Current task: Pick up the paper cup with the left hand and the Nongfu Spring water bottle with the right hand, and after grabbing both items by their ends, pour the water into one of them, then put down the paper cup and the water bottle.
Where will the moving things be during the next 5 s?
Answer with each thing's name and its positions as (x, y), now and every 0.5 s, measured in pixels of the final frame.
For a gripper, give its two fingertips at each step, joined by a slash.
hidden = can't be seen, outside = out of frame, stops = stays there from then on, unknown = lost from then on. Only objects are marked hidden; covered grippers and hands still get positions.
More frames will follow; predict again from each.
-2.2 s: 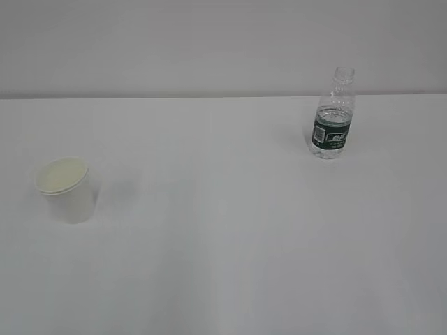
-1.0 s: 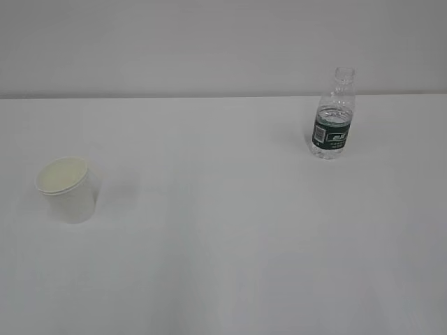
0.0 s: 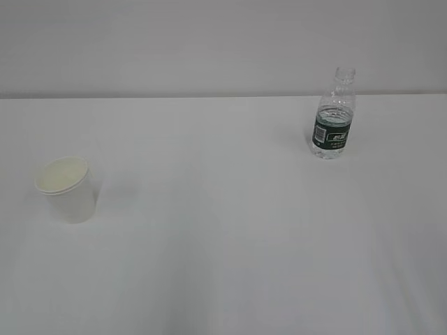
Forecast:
robot's left gripper: outside outside outside outside outside/(20, 134) (52, 187)/(78, 189) (55, 193)/(80, 196) stops
robot's right gripper: outside outside outside (424, 48)/outside (421, 106)/outside (384, 150)/(425, 147) (339, 174)/(373, 171) (319, 156)/(354, 154) (315, 146)/(349, 143) (312, 136)/(346, 134) (308, 123)/(340, 121)

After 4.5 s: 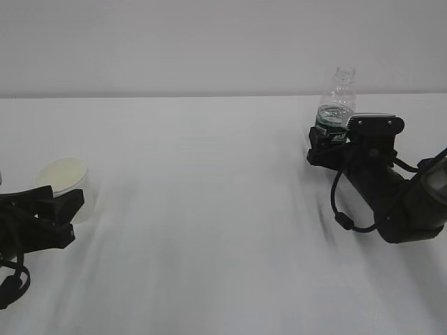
clear water bottle with green label: (334, 115) (332, 113) (330, 112) (331, 112) (332, 110) (333, 111) (340, 112) (360, 105) (381, 102) (393, 110) (395, 110)
robot's left gripper: (55, 193)/(79, 195) (55, 193)/(79, 195) (55, 193)/(79, 195) (55, 193)/(79, 195) (55, 193)/(79, 195) (55, 193)/(79, 195) (55, 193)/(79, 195) (56, 194)/(79, 197) (57, 198)/(80, 200) (44, 197)/(81, 200) (7, 219)/(56, 217)
robot's right gripper: (312, 135)/(347, 133) (308, 123)/(341, 121) (306, 125)/(337, 123) (308, 125)/(336, 123) (313, 125)/(333, 123) (314, 125)/(332, 123) (320, 132)/(339, 130) (338, 124)/(360, 122) (359, 120)/(384, 116) (365, 133)/(390, 128) (364, 132)/(389, 126)

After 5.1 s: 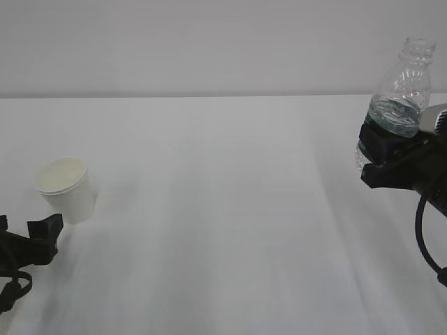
white paper cup: (66, 190) (66, 190) (66, 190) (65, 189) (63, 188) (64, 188) (65, 186) (70, 185) (100, 185) (130, 192) (162, 187)
robot's left gripper: (9, 222)/(57, 220) (42, 217)/(84, 217) (52, 208)/(91, 208) (53, 193)/(91, 191) (56, 196)/(92, 194) (59, 189)/(95, 187) (61, 189)/(93, 187) (63, 188)/(91, 187) (103, 186)/(125, 191) (137, 192)/(155, 201) (180, 186)/(193, 197)

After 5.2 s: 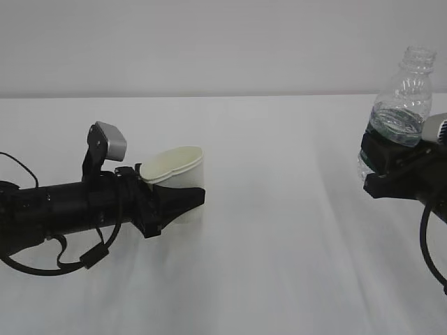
white paper cup: (176, 184) (229, 184) (243, 182) (267, 194) (291, 206) (293, 203) (299, 207) (310, 200) (319, 210) (320, 210) (325, 214)
clear water bottle with green label: (397, 119) (407, 122) (423, 117) (434, 120) (445, 122) (442, 134) (439, 142) (436, 146) (434, 157) (433, 163) (432, 169)
robot's left gripper: (192, 183)/(203, 195) (245, 183)/(256, 201) (257, 180)/(269, 199) (290, 199)/(302, 222) (302, 203)/(315, 227) (305, 195)/(318, 219) (310, 205)/(323, 229) (321, 196)/(334, 221) (330, 208)/(343, 236) (330, 208)/(343, 236) (334, 210)/(347, 238)
robot's right gripper: (366, 142)/(390, 136) (376, 147)/(401, 141) (395, 142)/(422, 135) (409, 151)/(437, 142) (424, 154)/outside (428, 170)/outside (429, 172)/outside (429, 174)/outside (431, 183)/outside (431, 186)/(446, 157) (432, 188)/(445, 158)

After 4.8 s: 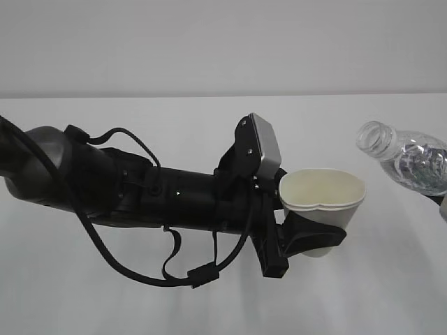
white paper cup: (321, 211) (330, 219) stops
clear water bottle with green label: (433, 168) (432, 171) (431, 165) (430, 164) (430, 167) (430, 164) (431, 158) (432, 162) stops
robot's left gripper: (332, 208)/(344, 236) (342, 217)/(354, 247) stops
robot's right gripper: (432, 188)/(445, 158) (432, 189)/(443, 158) (433, 182)/(442, 150) (438, 175)/(445, 142) (439, 175)/(443, 142) (441, 175)/(443, 142) (444, 163)/(446, 130) (446, 164)/outside stops

